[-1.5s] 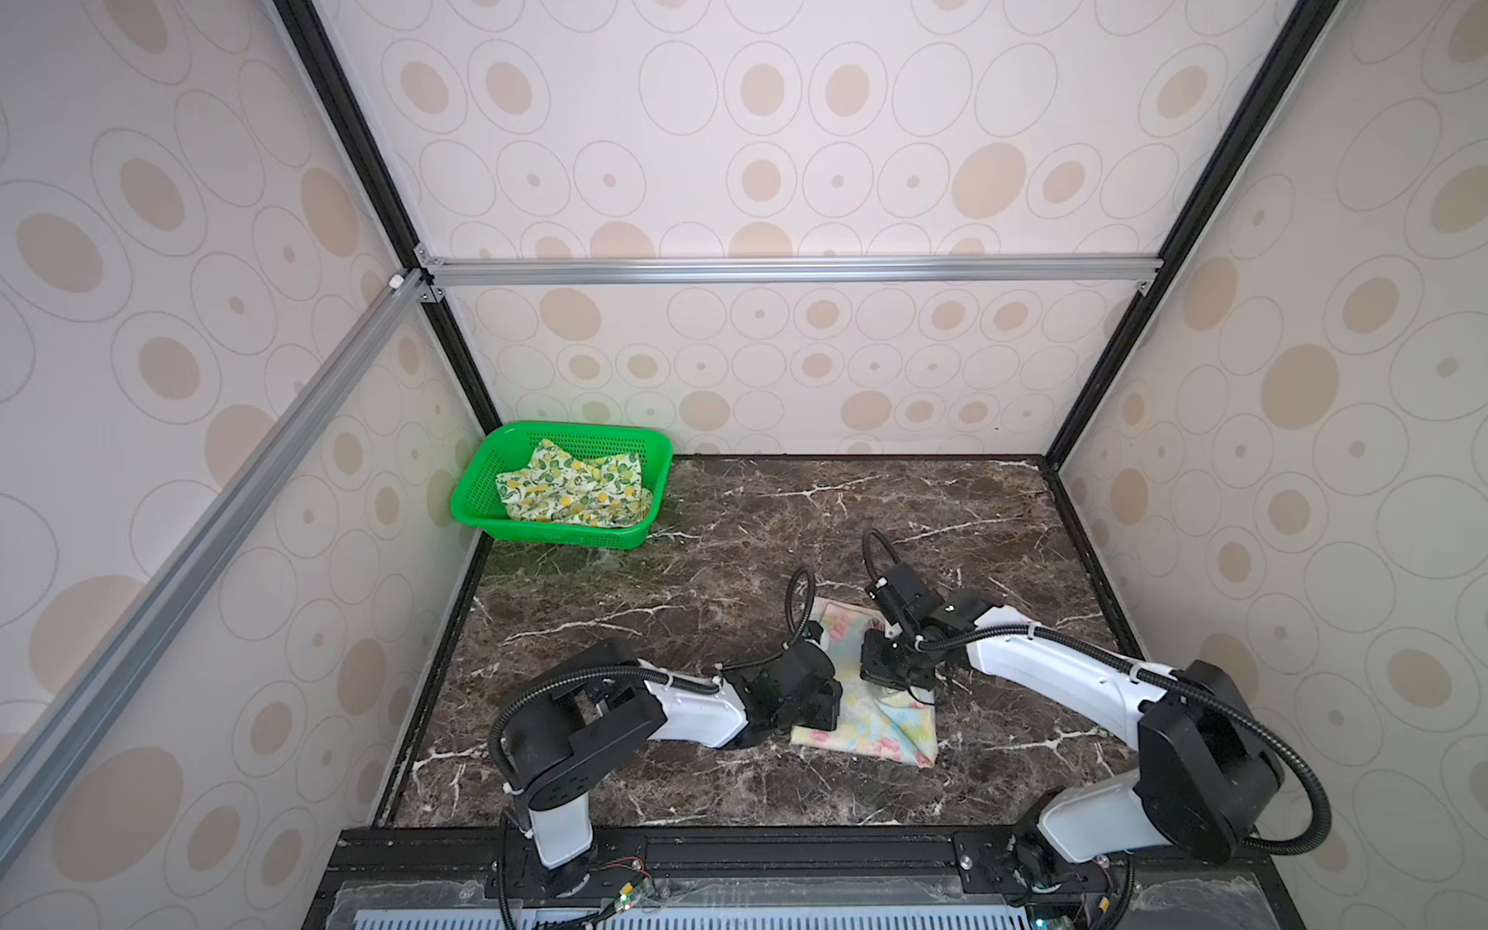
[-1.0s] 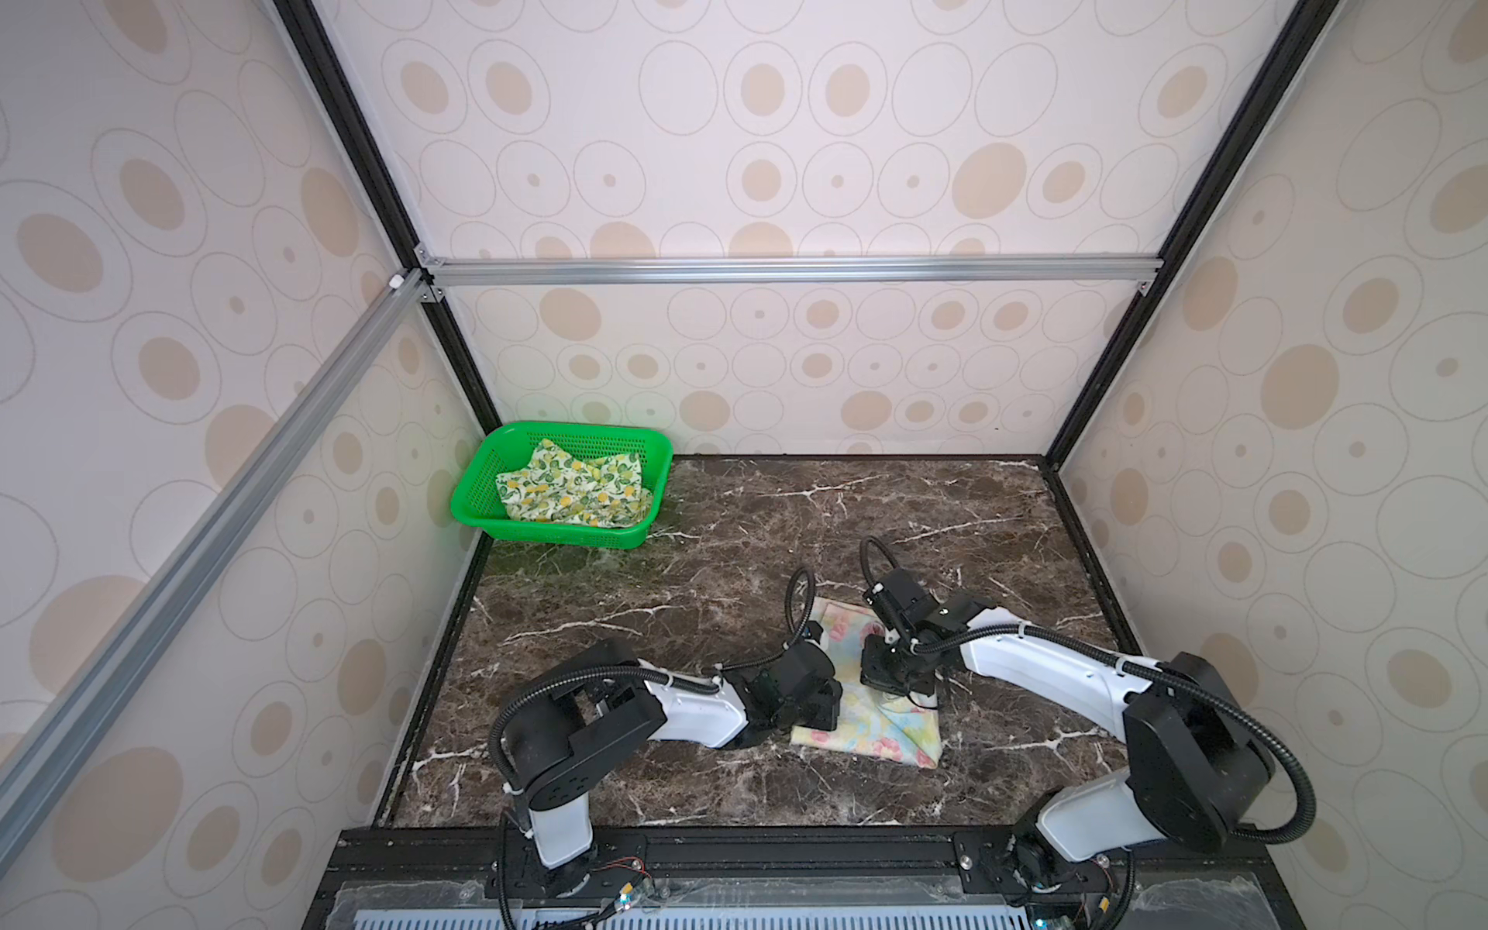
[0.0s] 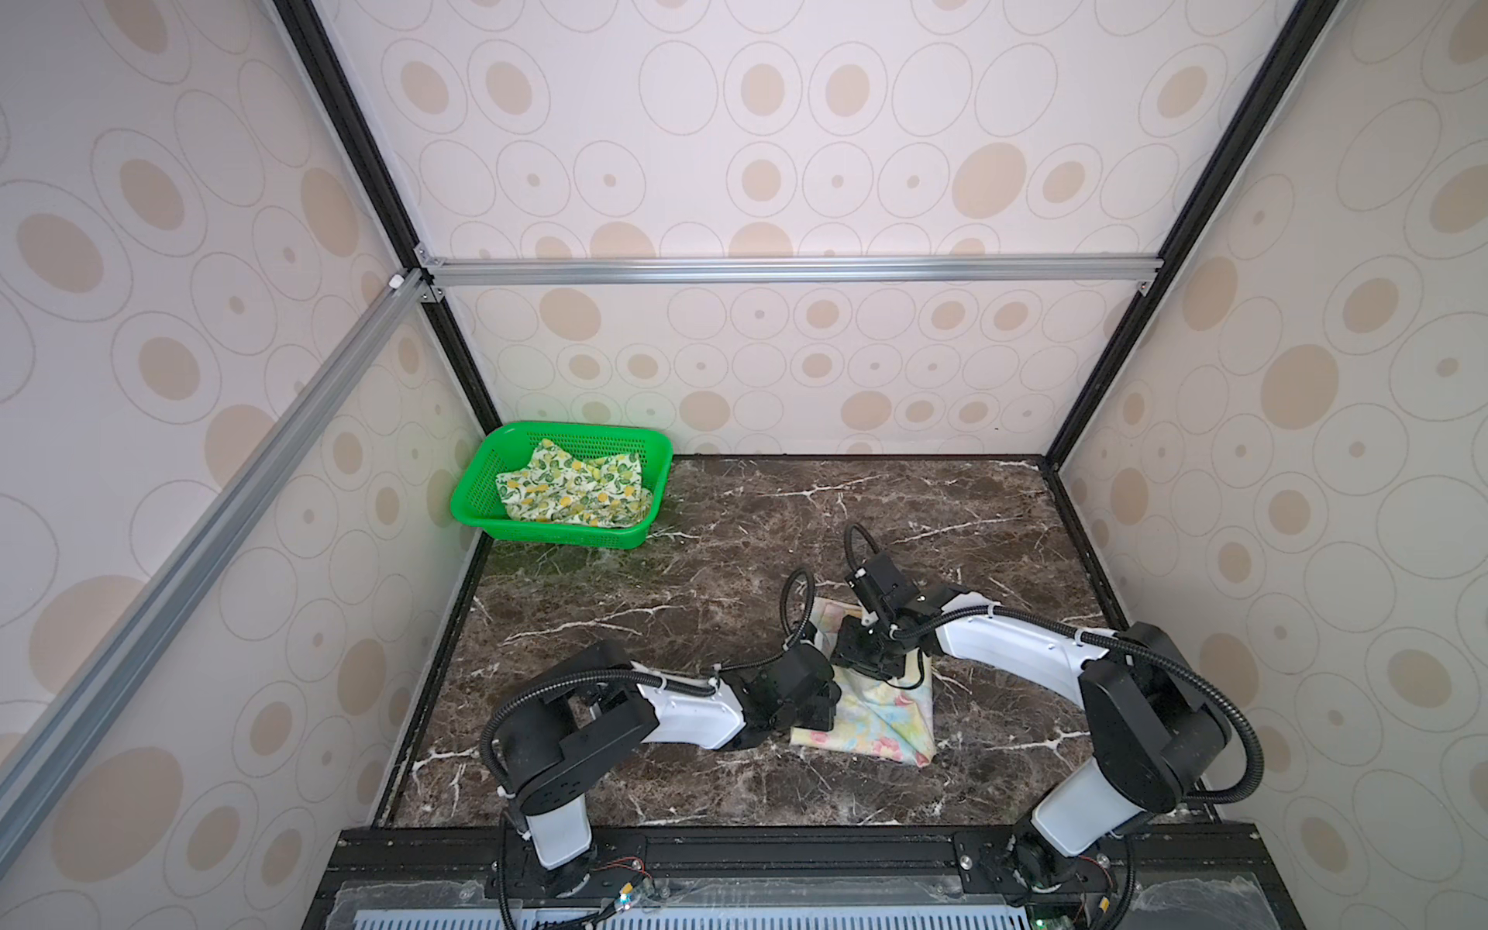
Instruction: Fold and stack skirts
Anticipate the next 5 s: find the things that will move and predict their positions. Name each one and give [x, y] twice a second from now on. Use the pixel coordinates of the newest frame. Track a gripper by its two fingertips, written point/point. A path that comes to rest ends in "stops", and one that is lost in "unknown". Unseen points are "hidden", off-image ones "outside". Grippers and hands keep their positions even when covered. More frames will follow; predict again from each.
robot's left gripper: [830, 700]/[830, 700] [813, 696]/[813, 696] [817, 671]/[817, 672] [821, 673]/[821, 673] [807, 654]/[807, 654] [806, 652]/[806, 652] [804, 652]/[804, 652] [803, 652]/[812, 652] [811, 654]/[822, 654] [830, 642]/[830, 642] [836, 625]/[837, 625]
robot's right gripper: [831, 660]/[854, 668] [827, 630]/[853, 641] [877, 666]/[891, 671] [867, 671]/[875, 674] [842, 695]/[852, 697] [872, 660]/[890, 665] [866, 682]/[873, 683] [844, 715]/[851, 716] [840, 723]/[853, 725] stops

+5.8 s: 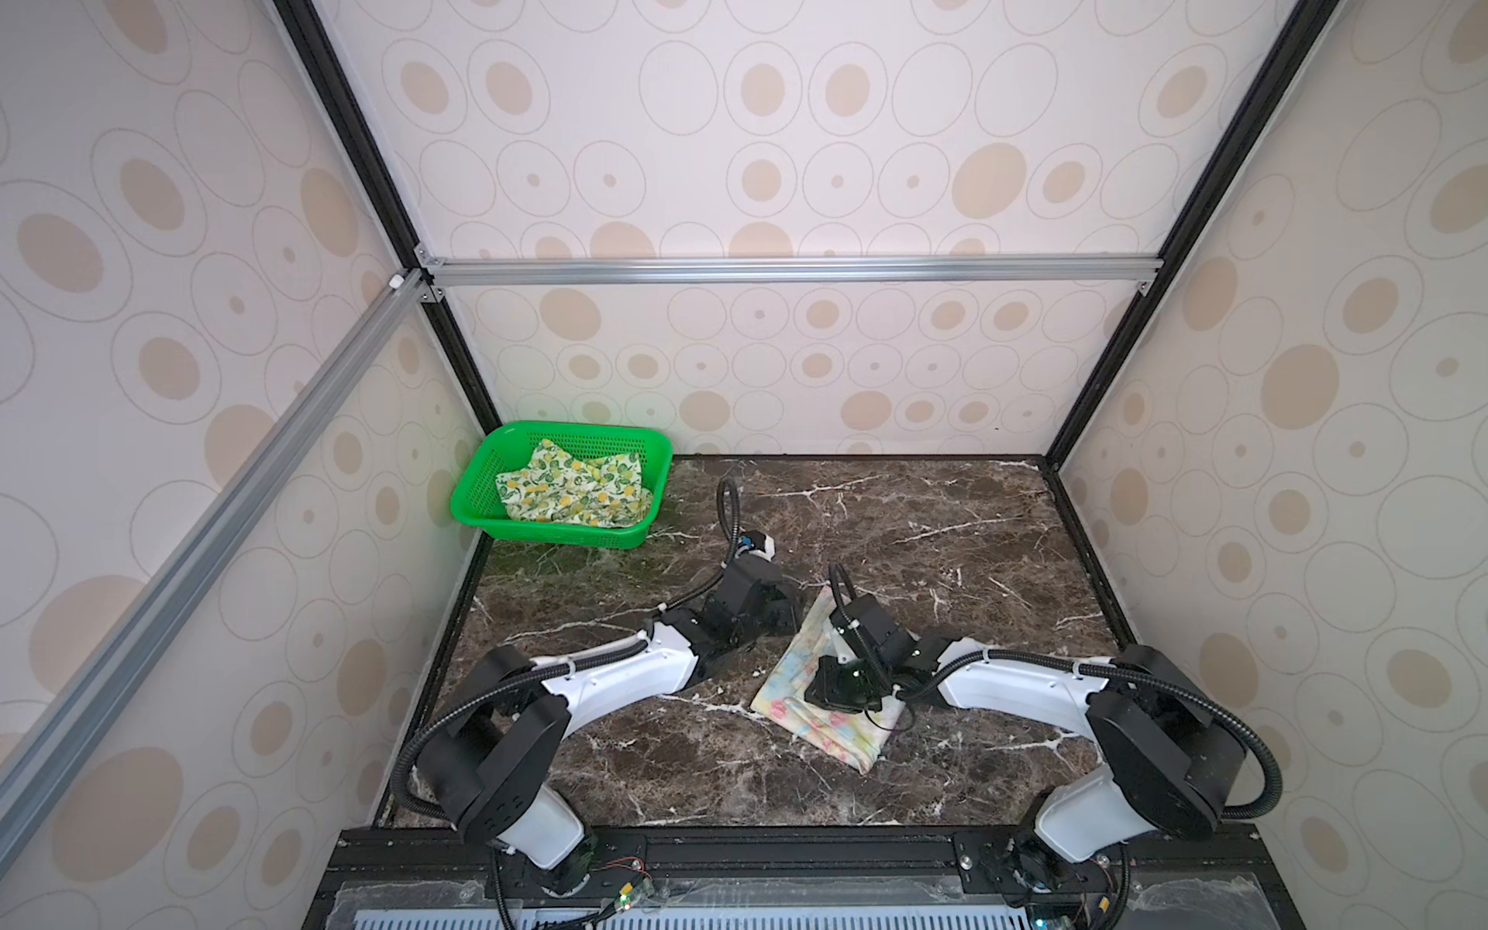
robot's left gripper: [785, 601]/[807, 600] [812, 685]/[829, 684] [801, 678]/[816, 677] [787, 639]/[800, 638] [785, 657]/[799, 658] [767, 698]/[781, 698] [769, 689]/[785, 689] [818, 657]/[832, 658] [828, 665]/[841, 666] stops
robot's right gripper: [806, 696]/[816, 698] [891, 633]/[897, 635] [902, 674]/[904, 674] [867, 715]/[868, 715] [867, 669]/[869, 670] [881, 677]/[882, 678] [877, 668]/[892, 674] stops

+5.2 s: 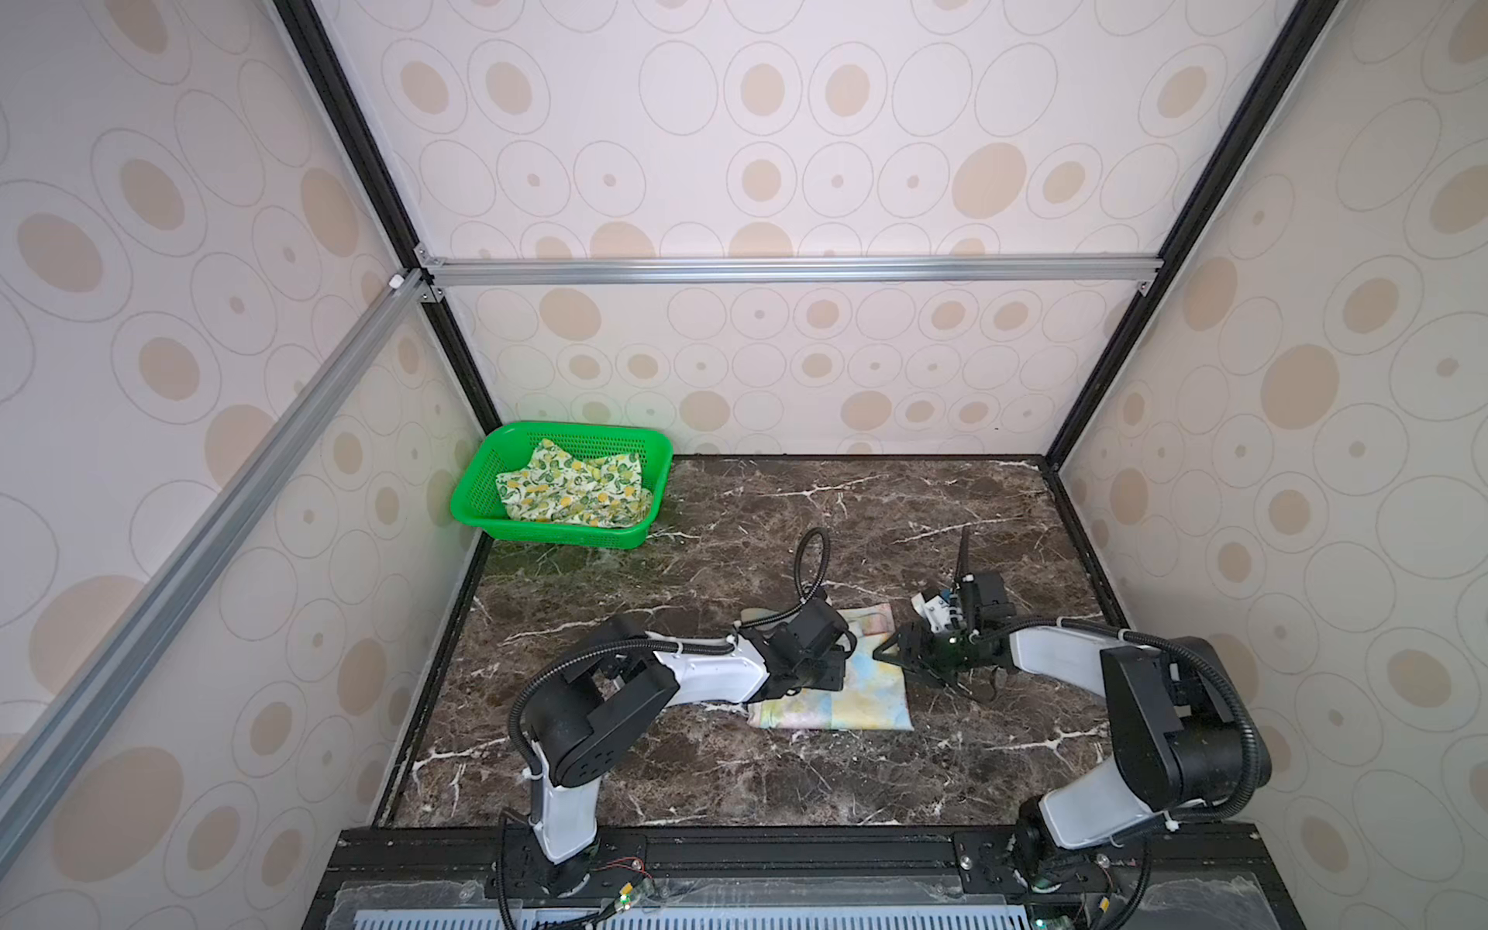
pastel floral skirt: [825, 670] [829, 667] [853, 647] [900, 593] [949, 551] [963, 529] stops
robot's left gripper: [828, 666]/[840, 667] [828, 666]/[840, 667] [798, 652]/[811, 652] [767, 638]/[780, 638] [761, 630]/[774, 630] [762, 634]/[774, 634] [764, 634]/[776, 634] [761, 626]/[775, 625] [732, 592]/[753, 588] [602, 510]/[642, 493] [597, 509]/[635, 499]
robot's right gripper: [875, 657]/[894, 671] [880, 663]/[883, 665] [900, 629]/[902, 630] [951, 578]/[952, 579] [999, 541]/[1001, 542] [1011, 525]/[1012, 526] [1015, 510]/[1028, 517] [1018, 511]/[1041, 524] [1017, 522]/[1043, 537] [923, 559]/[947, 570] [922, 553]/[945, 565]

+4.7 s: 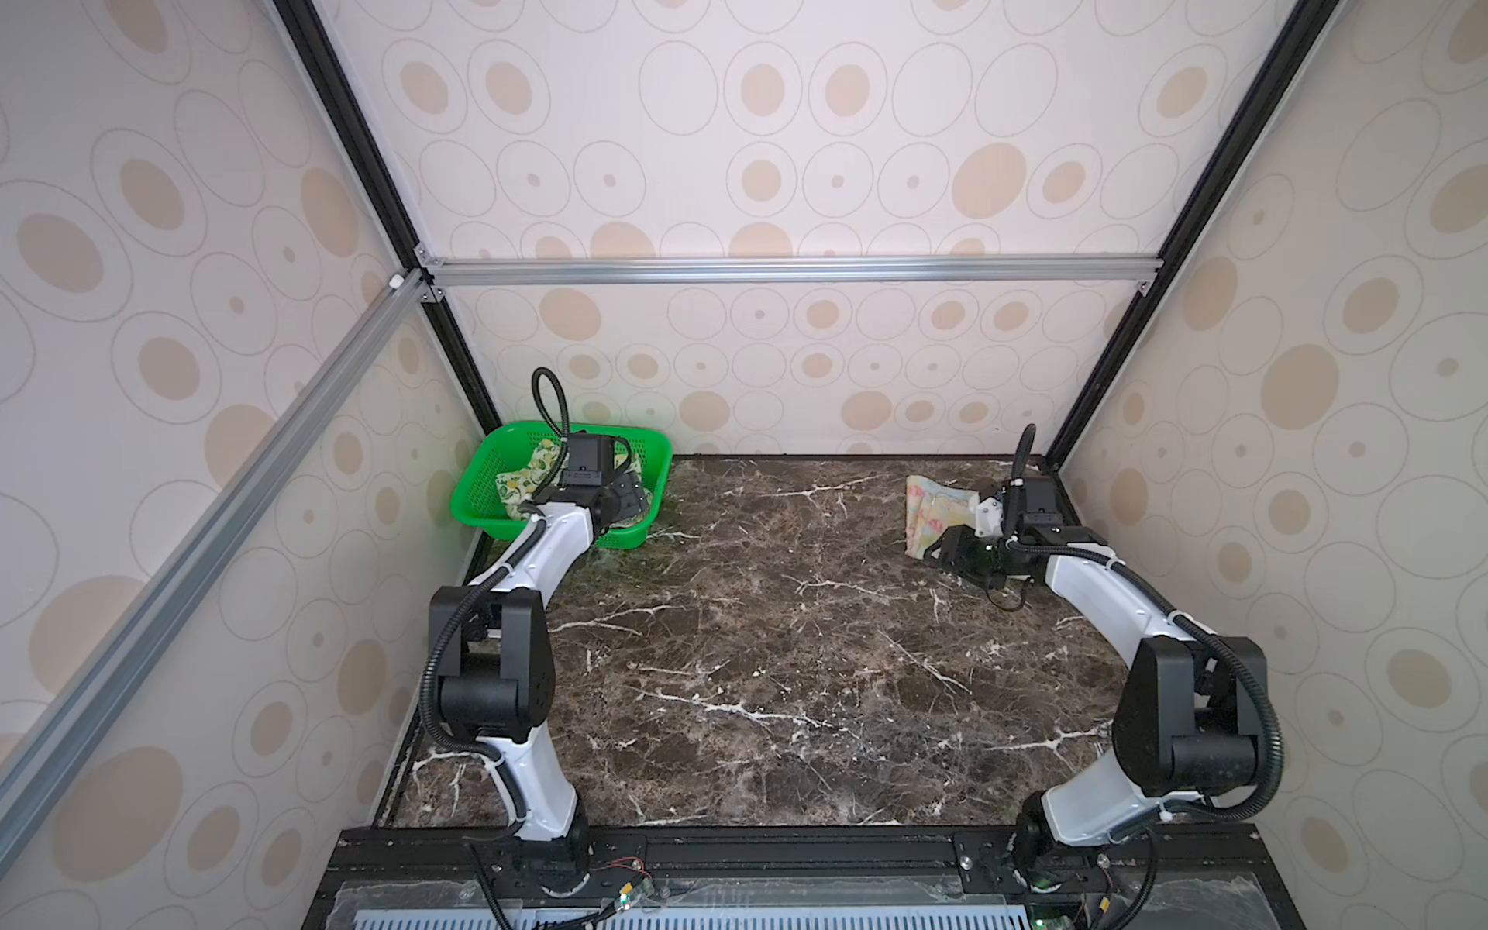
lemon print skirt: [572, 486] [572, 486] [572, 486] [573, 485] [630, 514] [723, 565] [761, 594] [762, 607] stops
robot's left gripper: [594, 508]/[635, 493] [594, 508]/[629, 501] [588, 519]/[619, 515] [603, 516]/[604, 516] [587, 385]/[588, 385] [682, 374]/[683, 374] [661, 557]/[699, 545] [668, 679]/[702, 665] [678, 713]/[709, 701] [682, 697]/[706, 688] [684, 701]/[711, 694]
robot's right gripper: [925, 555]/[948, 567] [921, 552]/[944, 565] [919, 550]/[941, 563] [919, 548]/[940, 561] [925, 538]/[947, 551] [928, 549]/[950, 563] [885, 584]/[912, 593] [834, 678]/[868, 678] [826, 705]/[855, 704] [820, 703]/[822, 703] [807, 602]/[809, 602]

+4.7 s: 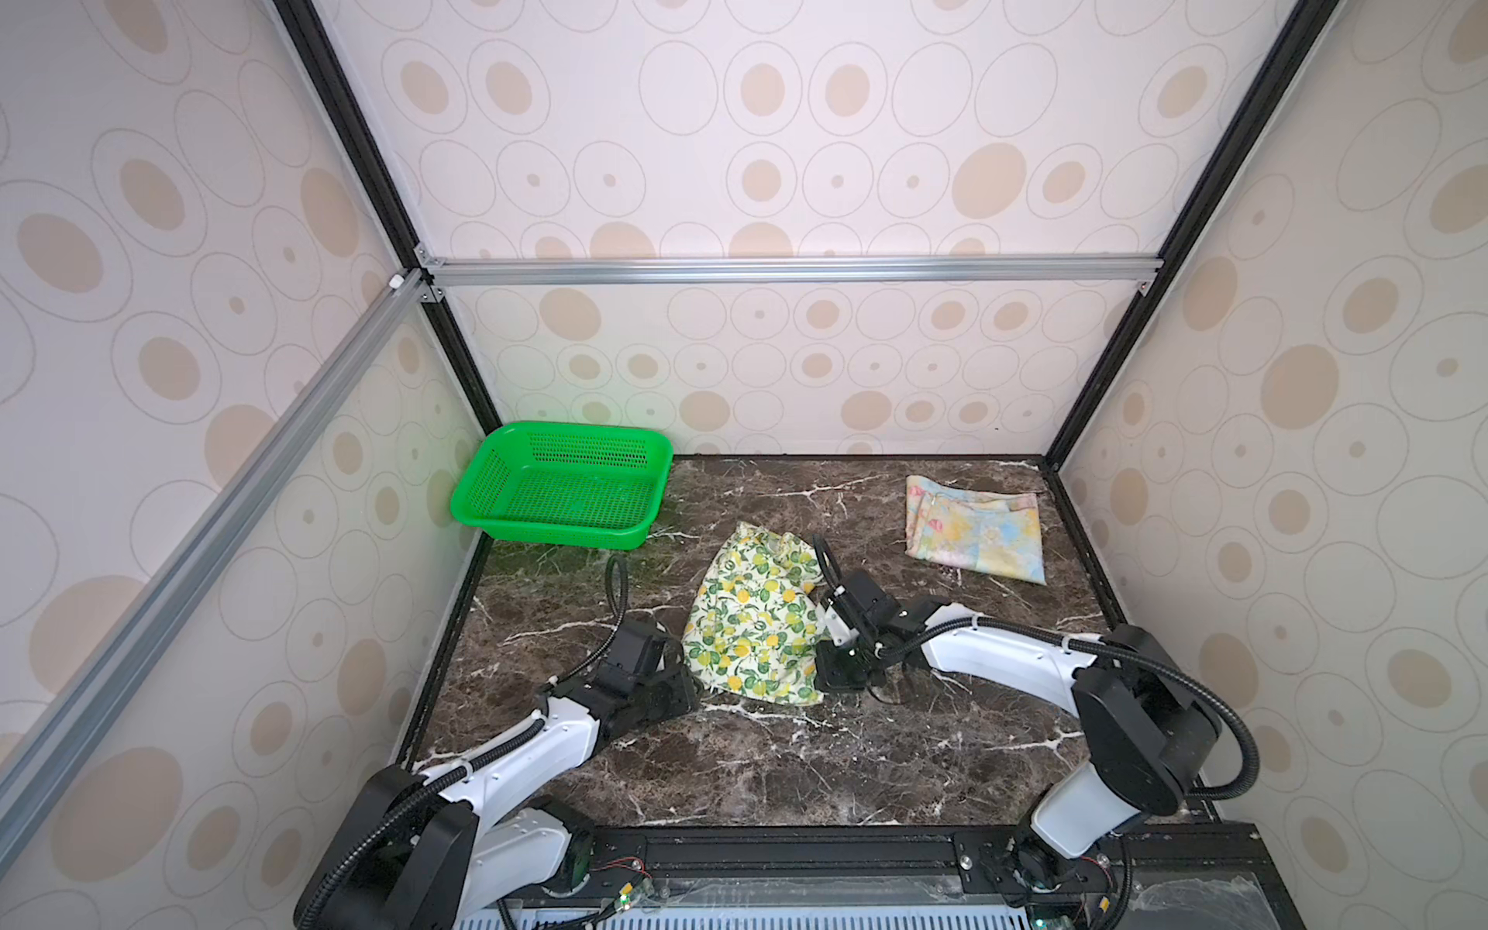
lemon print skirt: [756, 616] [772, 607] [831, 609] [830, 603] [810, 595] [786, 593] [814, 600] [799, 571] [786, 525] [789, 555] [794, 633]
robot's left gripper: [680, 698]/[703, 690] [695, 704]/[726, 697] [758, 662]/[791, 661] [760, 660]/[769, 659] [723, 580]/[724, 580] [677, 510]/[679, 510] [684, 523]/[685, 523] [692, 500]/[693, 501] [715, 424]/[716, 424] [710, 603]/[711, 603] [665, 666]/[707, 665]
robot's right gripper: [816, 685]/[817, 685] [814, 565]/[815, 565] [823, 541]/[824, 541] [822, 535]/[823, 535] [866, 498]/[868, 498] [918, 524]/[919, 524] [920, 533]/[921, 533] [898, 506]/[900, 506] [907, 447]/[909, 447] [890, 613]/[891, 613] [911, 672]/[934, 682]

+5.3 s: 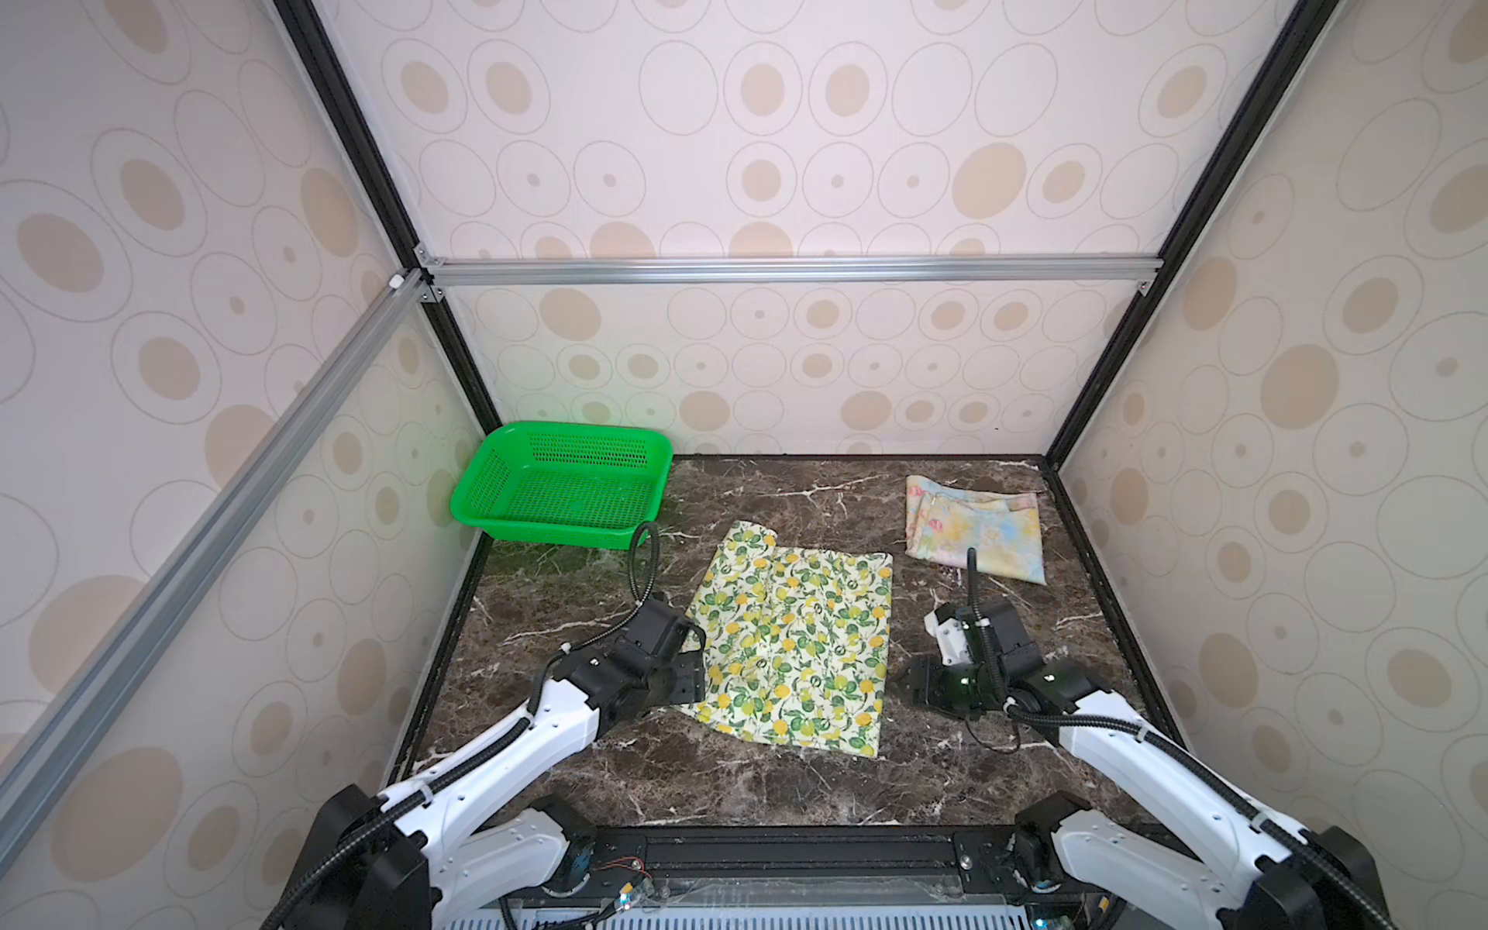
lemon print skirt: [788, 642] [788, 642] [786, 642] [786, 642] [786, 642] [786, 642] [767, 595] [764, 565] [777, 521] [783, 513] [777, 600]
robot's left gripper: [657, 678]/[701, 675] [639, 690]/[672, 685] [640, 687]/[661, 681] [645, 689]/[661, 685] [652, 685]/[652, 684] [651, 682]/[652, 682] [648, 601]/[648, 601] [608, 442]/[609, 442] [655, 429]/[655, 429] [652, 472]/[652, 472] [651, 653]/[651, 653]
robot's right gripper: [888, 685]/[910, 694] [883, 722]/[906, 730] [876, 719]/[896, 727] [875, 719]/[897, 727] [869, 731]/[898, 741] [855, 736]/[874, 741] [858, 640]/[859, 640] [904, 518]/[905, 519] [903, 454]/[904, 454] [905, 508]/[906, 509] [886, 690]/[887, 690]

